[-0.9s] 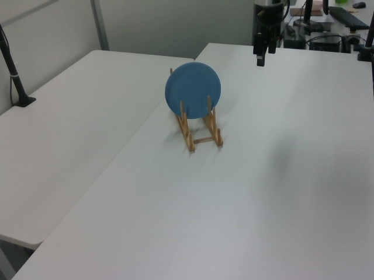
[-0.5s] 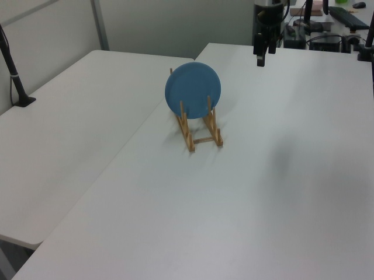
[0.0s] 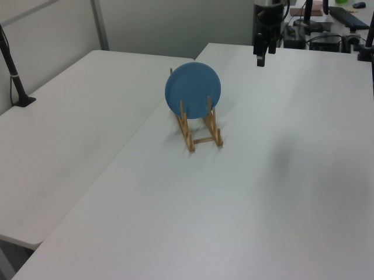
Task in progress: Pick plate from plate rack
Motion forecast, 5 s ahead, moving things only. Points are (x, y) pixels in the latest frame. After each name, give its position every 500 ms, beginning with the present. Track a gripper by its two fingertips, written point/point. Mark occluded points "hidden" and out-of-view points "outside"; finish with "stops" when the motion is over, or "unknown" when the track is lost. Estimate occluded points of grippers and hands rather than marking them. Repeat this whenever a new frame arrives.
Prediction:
blue plate: (193, 90) (193, 90) (193, 90) (193, 90) (188, 77) (195, 51) (227, 69) (276, 97) (288, 125) (289, 134) (289, 134)
gripper: (271, 54)/(260, 65) (264, 51)/(254, 62) (227, 54)/(220, 64) (210, 62)/(207, 69) (205, 55)/(205, 56) (208, 24)/(208, 25) (235, 49)/(234, 49) (272, 79)/(272, 79) (279, 114)/(279, 114) (276, 115)/(277, 116) (270, 83)/(273, 90)

